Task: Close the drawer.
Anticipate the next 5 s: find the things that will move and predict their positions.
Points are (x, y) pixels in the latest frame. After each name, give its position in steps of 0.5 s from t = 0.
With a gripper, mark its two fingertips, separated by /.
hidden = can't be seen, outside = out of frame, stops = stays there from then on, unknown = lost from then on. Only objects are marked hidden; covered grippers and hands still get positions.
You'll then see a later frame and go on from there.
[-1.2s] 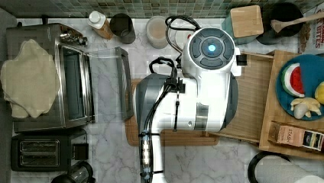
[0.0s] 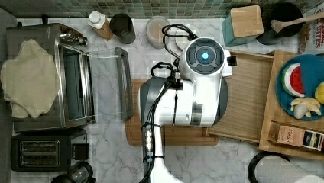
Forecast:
wooden drawer with black handle: (240, 96) (240, 96) (240, 96) (240, 96) (240, 96) (242, 96) (256, 98) (267, 100) (279, 101) (290, 103) (292, 103)
robot gripper: (190, 76)/(186, 75) (188, 76)/(183, 75) (187, 79)/(182, 79) (187, 82)/(183, 83) (193, 85)/(188, 86) (200, 87)/(196, 89) (216, 84)/(212, 86) (227, 88)/(224, 90) (238, 92)/(235, 94) (249, 95)/(246, 98) (252, 96)/(249, 99)

